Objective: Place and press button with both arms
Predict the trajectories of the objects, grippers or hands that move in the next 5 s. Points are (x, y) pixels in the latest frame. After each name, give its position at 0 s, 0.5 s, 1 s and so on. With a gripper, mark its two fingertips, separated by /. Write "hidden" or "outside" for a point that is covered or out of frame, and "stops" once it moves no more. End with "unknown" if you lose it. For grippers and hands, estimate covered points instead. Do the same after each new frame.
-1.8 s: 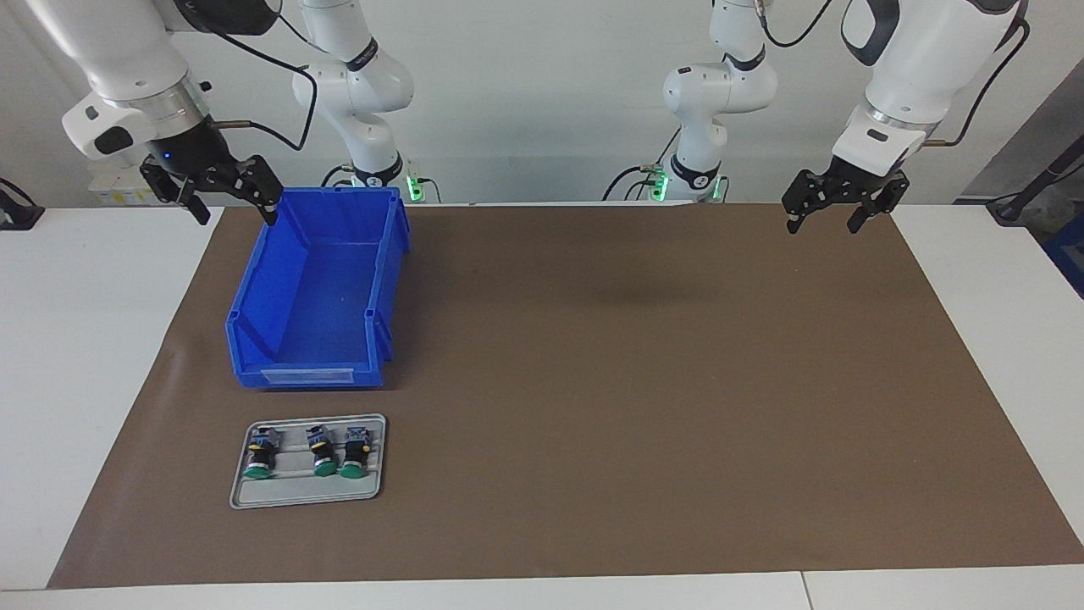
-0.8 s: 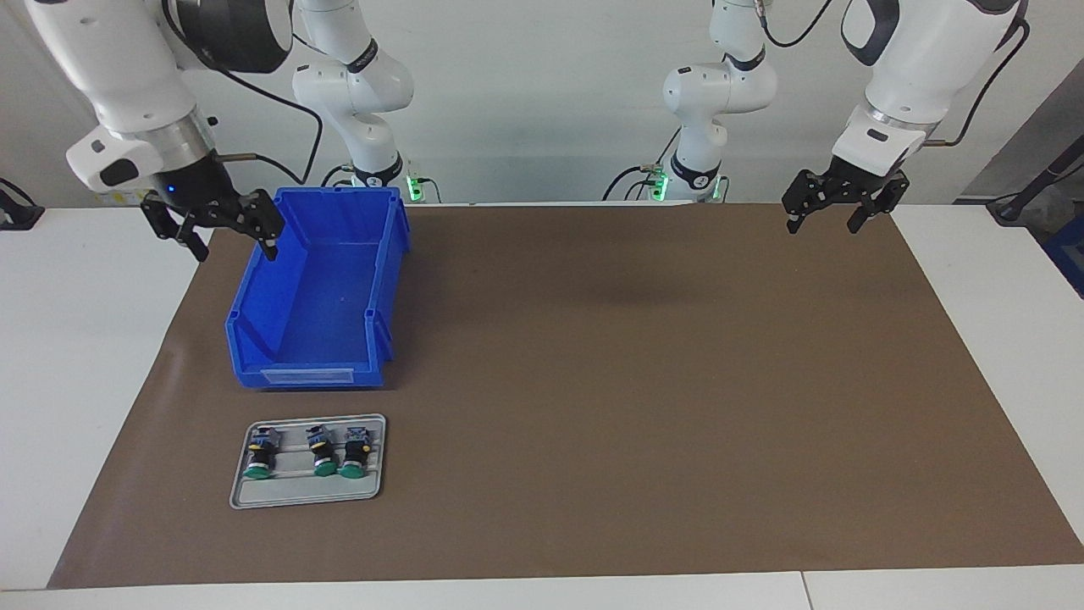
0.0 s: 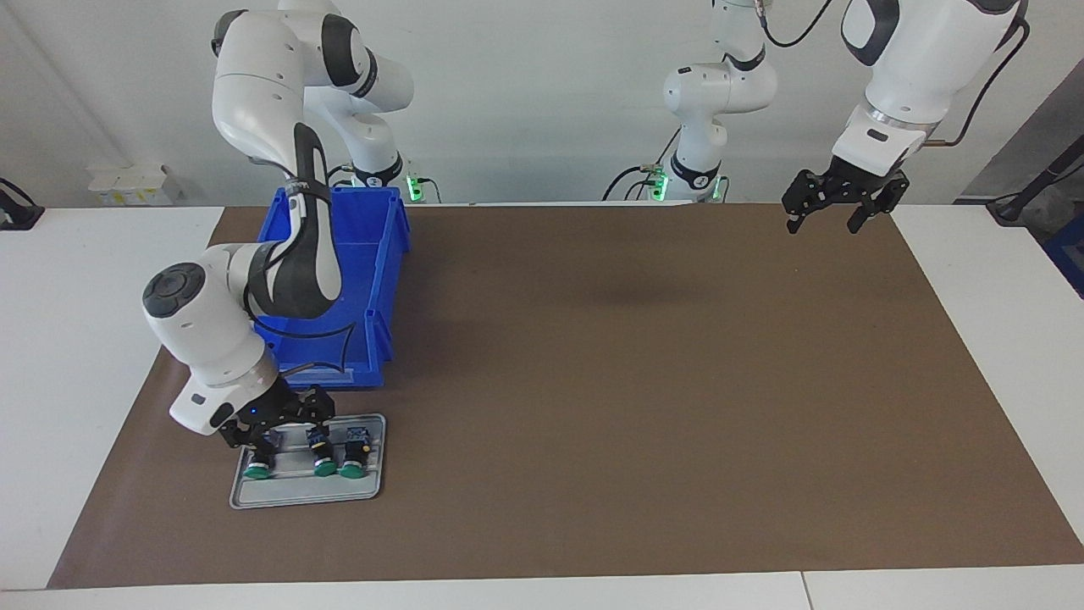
green-capped push button: (320, 451) (320, 451) (320, 451) (320, 451) (320, 452) (318, 451) (334, 420) (463, 373) (525, 352) (581, 334) (583, 338)
robot's left gripper: (796, 228)/(853, 226) (796, 228)/(853, 226) (796, 228)/(853, 226) (796, 228)/(853, 226) (796, 228)/(853, 226) (796, 228)/(853, 226) (796, 228)/(853, 226) (795, 228)/(852, 226) (786, 226)/(843, 226) (771, 225)/(828, 226) (751, 224)/(810, 228)
robot's right gripper: (268, 450)/(324, 433) (291, 455)/(341, 433) (294, 454)/(338, 436) (290, 453)/(334, 435) (304, 450)/(330, 440) (316, 444)/(335, 442) (337, 405)/(352, 413) (483, 358)/(492, 371) (568, 322)/(573, 335) (591, 331)/(593, 343) (590, 334)/(594, 350)

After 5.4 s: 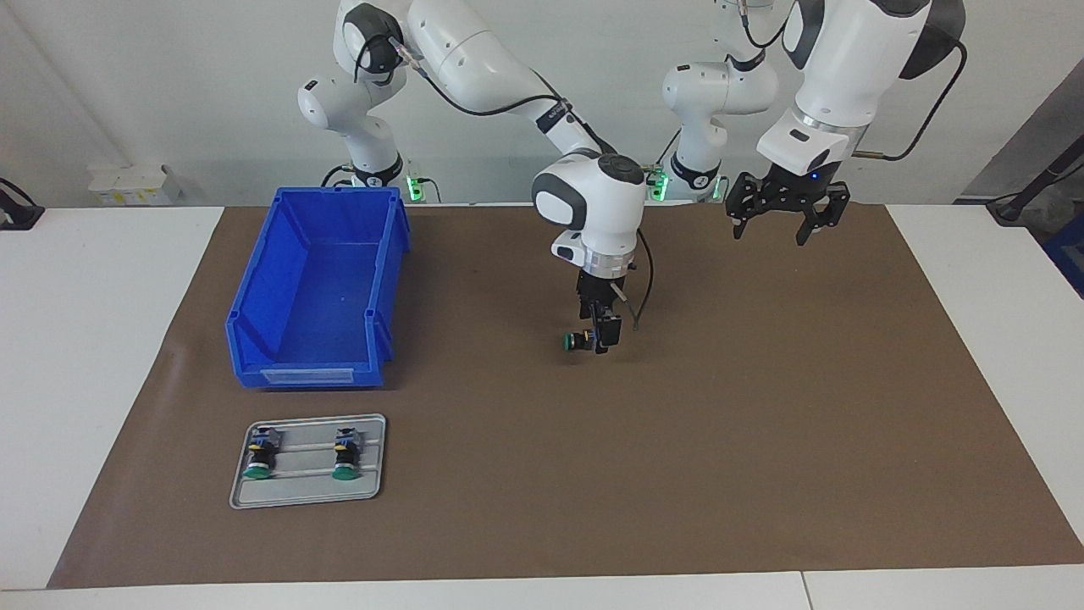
robot's left gripper: (740, 234)/(799, 240) (671, 253)/(725, 271) (592, 291)/(630, 323) (564, 295)/(588, 331) (558, 311)/(574, 348) (560, 315)/(574, 351) (559, 320)/(573, 356) (557, 323)/(570, 355) (559, 332)/(567, 351) (561, 335)/(567, 350) (572, 340)/(579, 356)
robot's right gripper: (585, 322)/(600, 353) (491, 305)/(517, 339) (347, 299)/(390, 325) (240, 260)/(293, 277) (189, 198)/(249, 207) (207, 203)/(266, 211) stops

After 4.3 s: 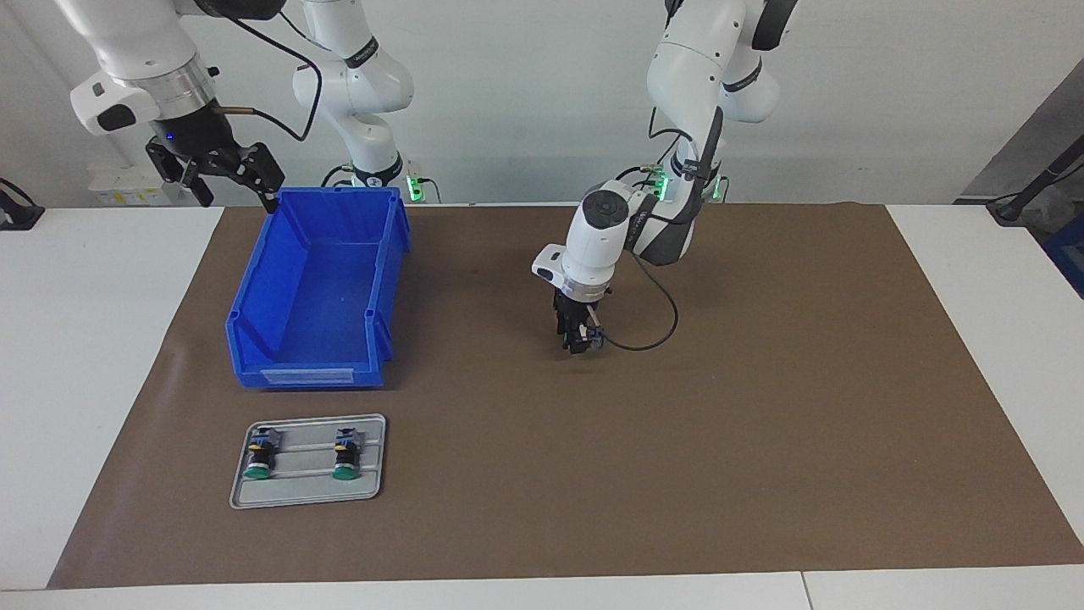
green-capped push button: (581, 339) (588, 343) (595, 348) (604, 348) (618, 336) (636, 321) (645, 313) (628, 311) (611, 308) (597, 307) (595, 310)
robot's left gripper: (561, 335)/(567, 350) (566, 338)/(572, 352) (575, 345)/(584, 361) (585, 345)/(594, 363) (600, 335)/(609, 353) (631, 311)/(637, 329) (638, 301)/(644, 319) (629, 294)/(634, 311) (589, 292)/(595, 310) (583, 299)/(590, 316) (580, 301)/(586, 319)

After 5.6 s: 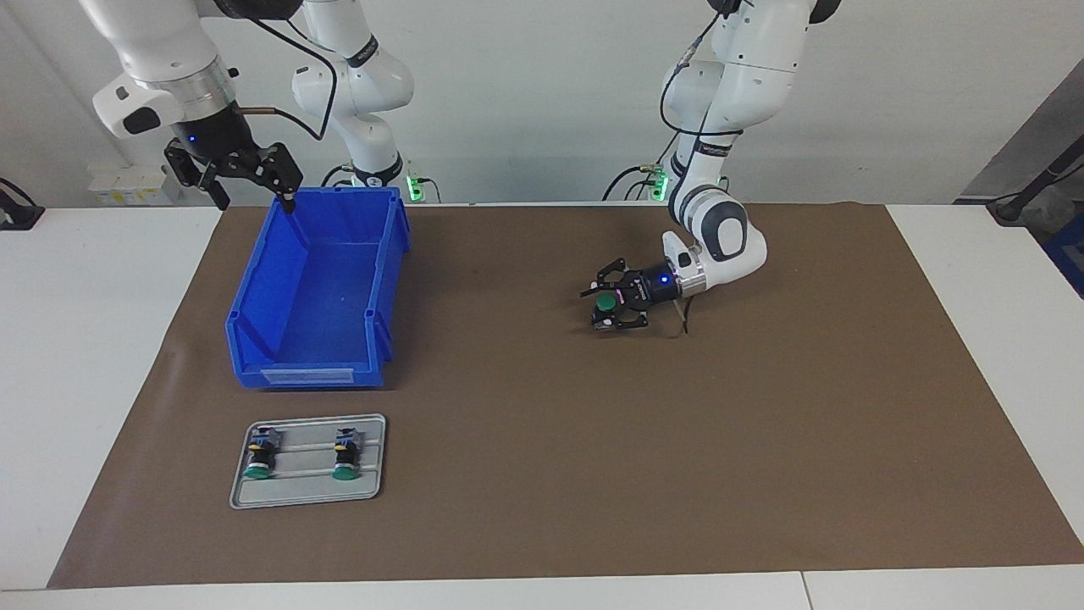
robot's left gripper: (582, 299)/(592, 324) (592, 306)/(603, 332) (598, 312)/(610, 341) (590, 310)/(611, 337) (578, 312)/(604, 334) (592, 319)/(620, 344) (628, 327)/(663, 357) (669, 319)/(697, 355) (692, 280)/(720, 322) (682, 258)/(728, 292) (650, 241)/(701, 257)

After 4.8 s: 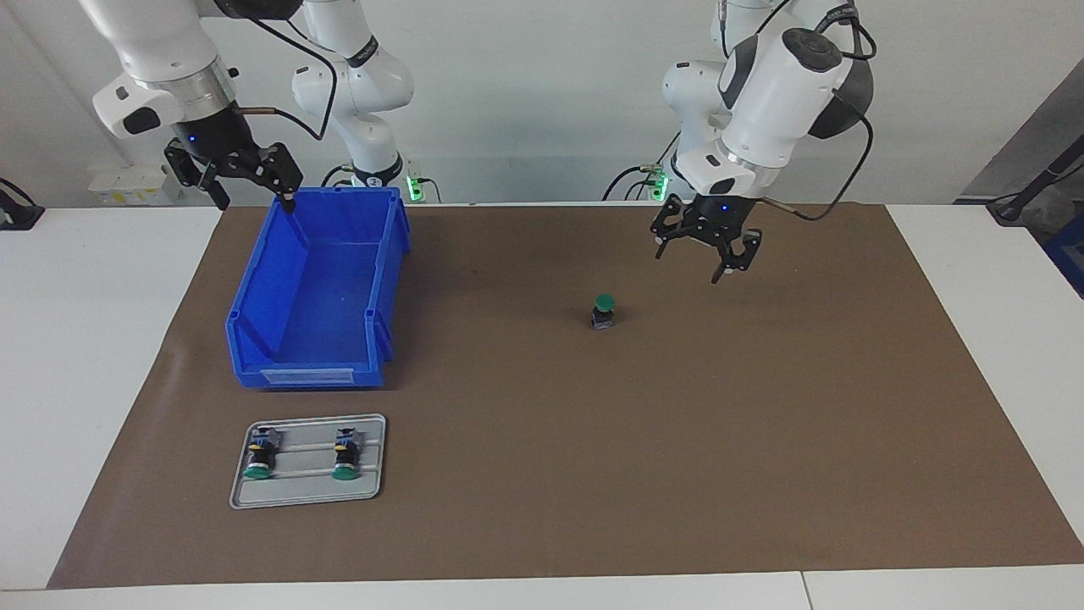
robot's left gripper: (664, 256)/(716, 279) (654, 228)/(704, 242) (629, 239)/(673, 239) (622, 280)/(622, 280) (615, 297)/(616, 297) (604, 296)/(604, 296) (600, 299)/(600, 299) (619, 298)/(619, 298) (731, 284)/(738, 284) (774, 245)/(817, 244) (765, 240)/(820, 240)
robot's right gripper: (227, 205)/(289, 209) (227, 205)/(289, 209) (227, 205)/(289, 209) (227, 205)/(289, 209) (227, 205)/(289, 209) (227, 205)/(289, 209) (227, 205)/(289, 209) (227, 205)/(289, 209) (227, 205)/(289, 209) (228, 205)/(290, 209) (322, 218)/(384, 214)

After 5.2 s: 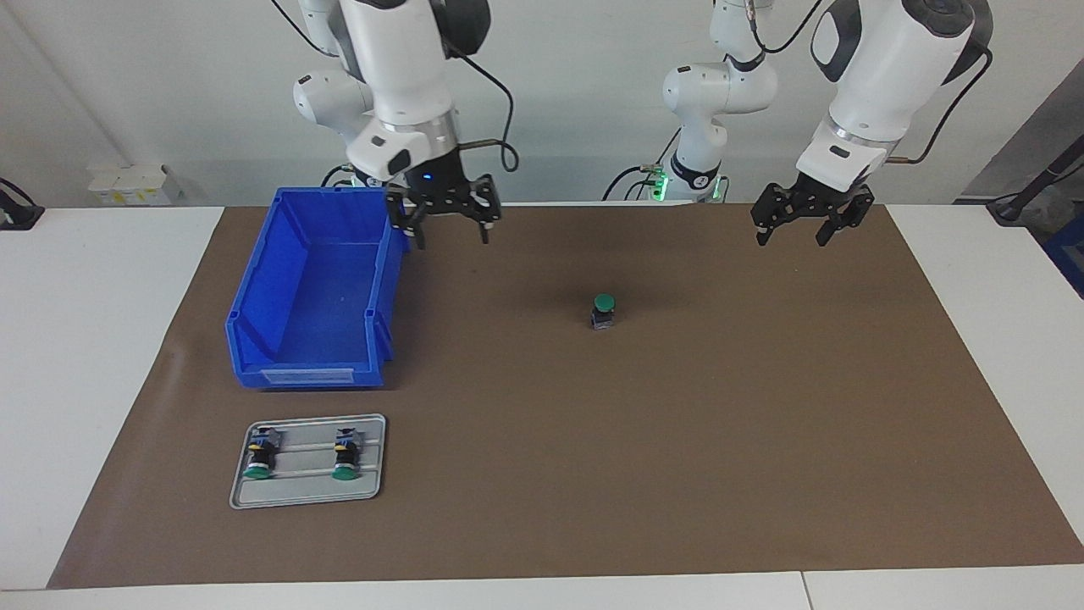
green-capped push button: (603, 312) (603, 312) (603, 312) (604, 312) (605, 313) (606, 313) (507, 321) (380, 330) (279, 336) (305, 331) (318, 327)
robot's right gripper: (413, 243)/(472, 238) (563, 286)/(614, 277) (591, 320)/(634, 308) (586, 328)/(626, 316) (585, 324)/(623, 312) (595, 323)/(613, 318) (571, 323)/(593, 319) (394, 331)/(420, 332) (263, 344)/(288, 344) (301, 338)/(323, 337) (316, 334)/(336, 333)

